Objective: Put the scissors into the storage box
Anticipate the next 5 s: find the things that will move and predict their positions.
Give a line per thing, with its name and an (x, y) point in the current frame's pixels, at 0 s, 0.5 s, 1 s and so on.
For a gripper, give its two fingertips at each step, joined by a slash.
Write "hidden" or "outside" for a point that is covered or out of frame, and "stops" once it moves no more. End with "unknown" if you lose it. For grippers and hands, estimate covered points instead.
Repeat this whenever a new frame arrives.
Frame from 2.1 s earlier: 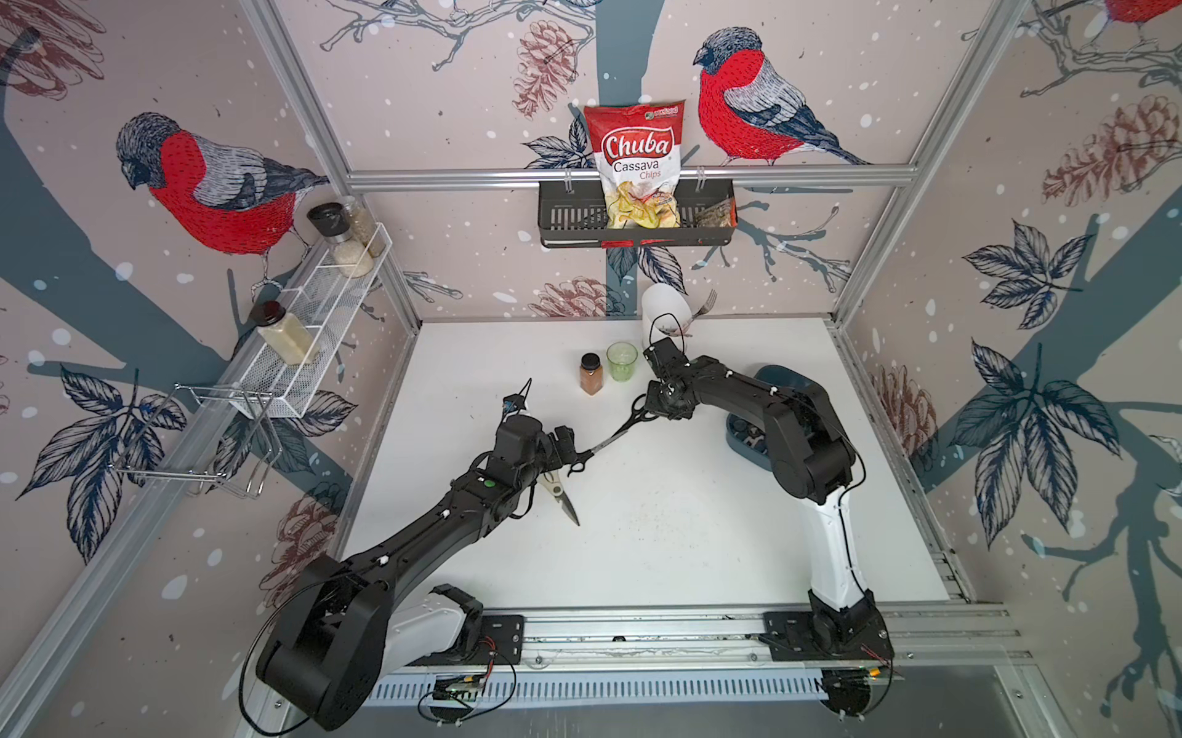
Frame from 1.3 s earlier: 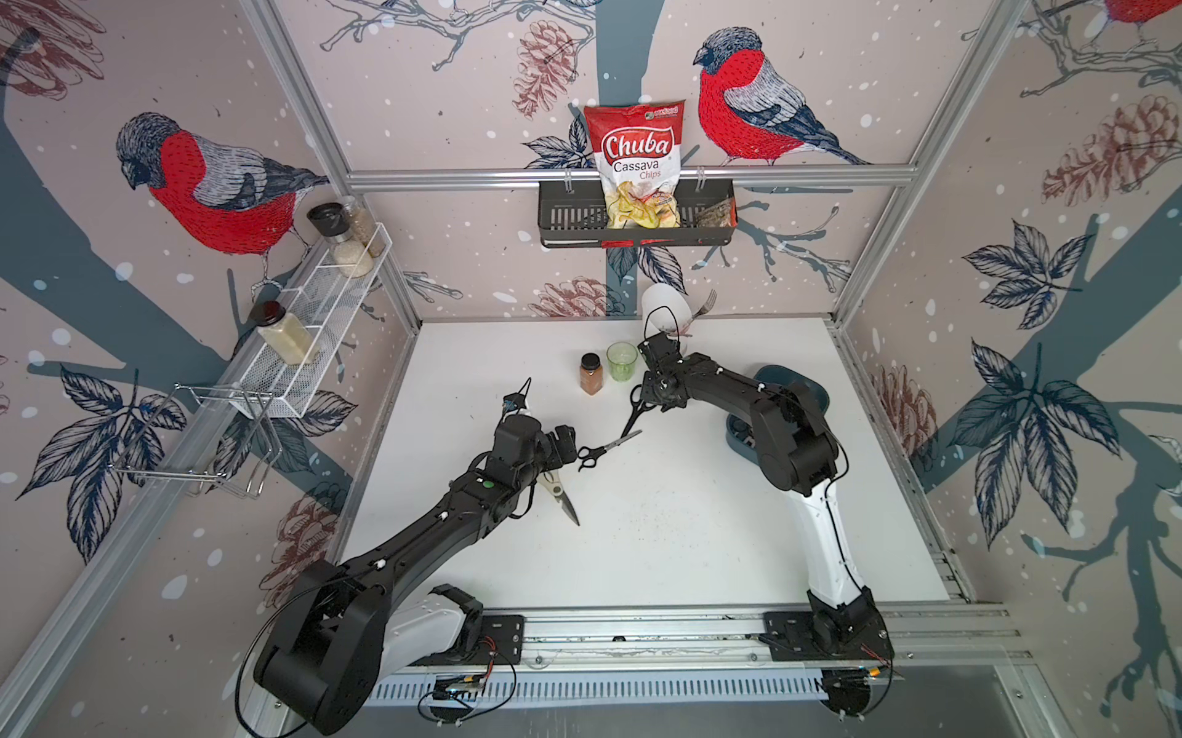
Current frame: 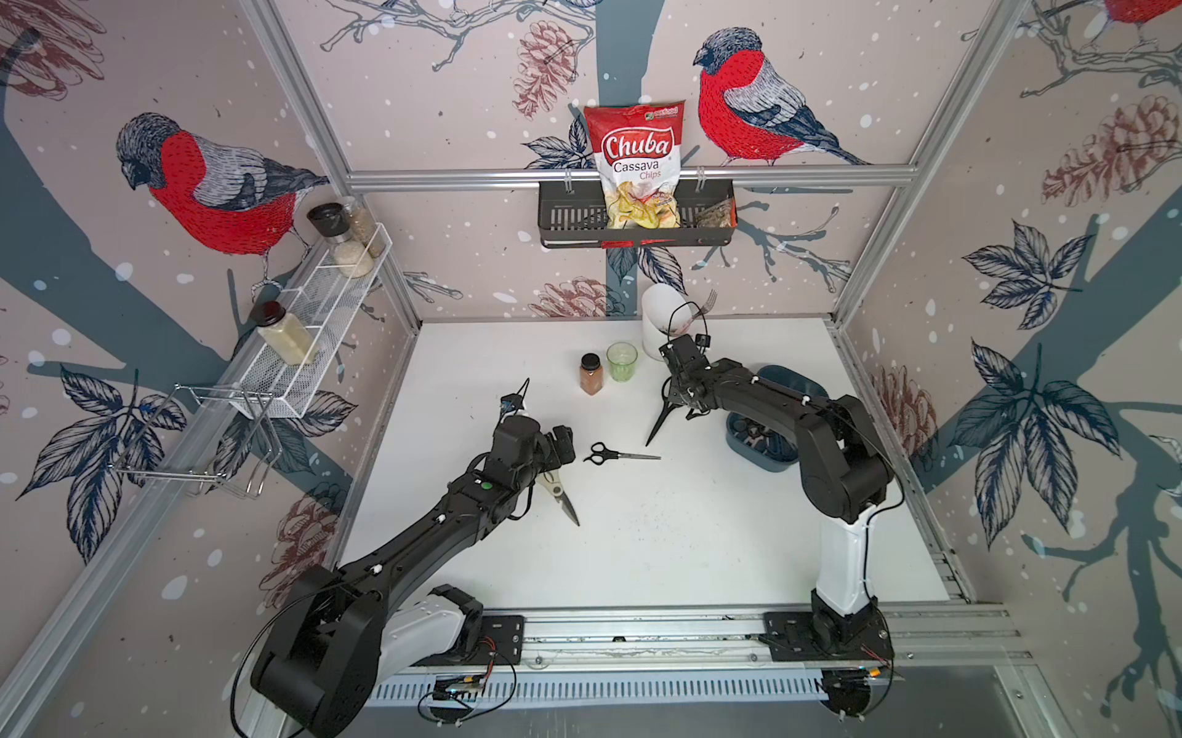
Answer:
large black scissors: (665, 406) (728, 378) (778, 408) (769, 415) stops
small black-handled scissors: (617, 454) (617, 454) (617, 454) (617, 454) (617, 454) (617, 454) (617, 454) (617, 454) (619, 455) (626, 445) (639, 422)
robot's left gripper: (531, 442)/(570, 431) (533, 439)/(572, 428) (541, 433)/(580, 423) (539, 435)/(578, 423) (533, 439)/(571, 426) (501, 463)/(535, 439) (485, 475)/(516, 446) stops
robot's right gripper: (691, 390)/(694, 390) (759, 365)/(762, 366) (814, 399)/(817, 401) (789, 407)/(795, 410) (756, 376)/(781, 383) (639, 413)/(661, 406) (580, 455)/(592, 445) (583, 463)/(592, 456) (590, 463)/(599, 456) (593, 455)/(595, 453) (601, 420)/(603, 420)

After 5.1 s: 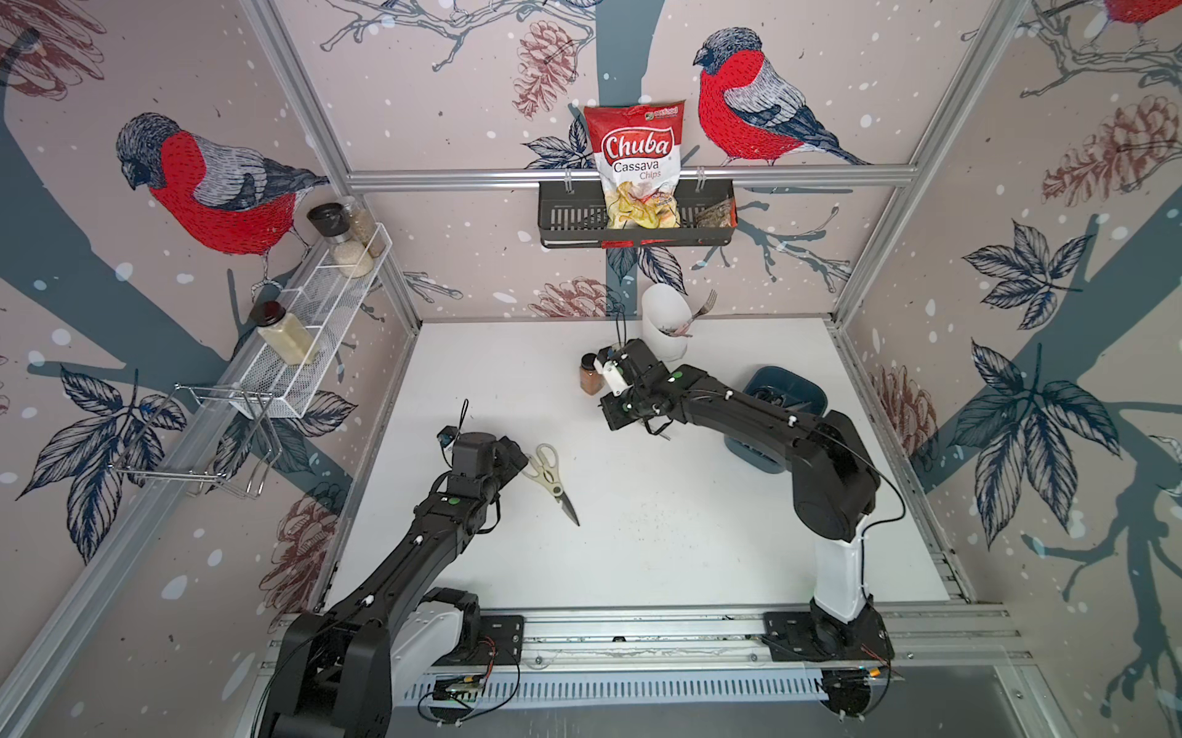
small black-handled scissors: (641, 419) (735, 397) (778, 418) (781, 431) (779, 432) (778, 432) (778, 432) (778, 432) hidden (778, 432) (778, 432)
robot's left gripper: (484, 474)/(516, 445) (494, 468)/(526, 442) (501, 465)/(534, 439) (503, 463)/(535, 437) (502, 466)/(534, 440) (503, 477)/(535, 451) (528, 477)/(557, 452) (553, 473)/(579, 448) (511, 476)/(536, 445) (486, 484)/(509, 451) (486, 487)/(510, 454)
robot's right gripper: (605, 411)/(607, 410) (702, 362)/(704, 363) (770, 388)/(772, 388) (762, 404)/(764, 404) (755, 400)/(756, 401) (744, 375)/(765, 384) (716, 379)/(739, 386) (674, 401)/(695, 406) (599, 425)/(620, 424) (577, 441)/(590, 437) (580, 450)/(591, 446)

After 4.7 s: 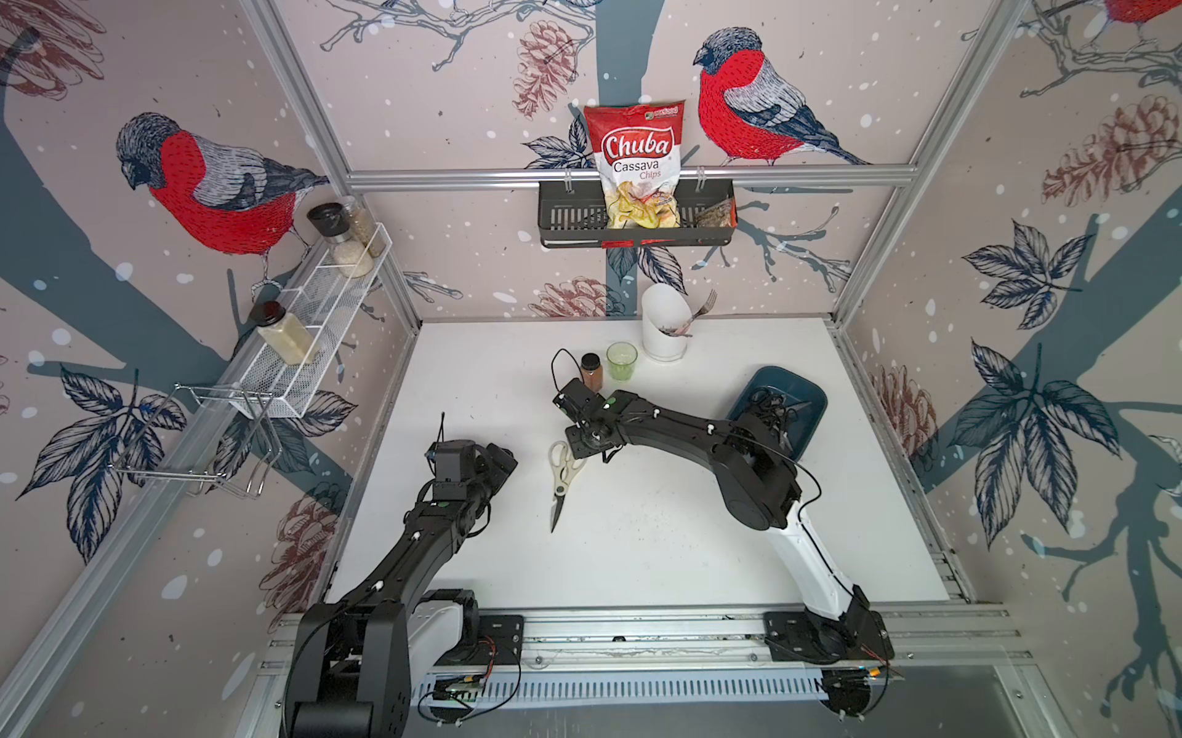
cream-handled kitchen scissors: (563, 480) (563, 480) (560, 470) (595, 441) (680, 387) (774, 404) stops
robot's left gripper: (486, 487)/(510, 453) (486, 487)/(510, 454) (486, 487)/(510, 454) (486, 488)/(510, 454) (489, 484)/(514, 451) (492, 474)/(517, 441) (492, 472)/(517, 441) (487, 476)/(513, 444) (472, 457)/(503, 429) (448, 430)/(491, 417) (456, 419)/(498, 412)
robot's right gripper: (578, 446)/(590, 442) (581, 452)/(591, 447) (582, 445)/(584, 444) (617, 424)/(618, 424) (705, 381)/(707, 382) (818, 406)/(820, 407) (807, 415)/(809, 416) (808, 415)/(811, 416) (800, 396)/(825, 405) (801, 426)/(828, 434) (795, 418)/(822, 424)

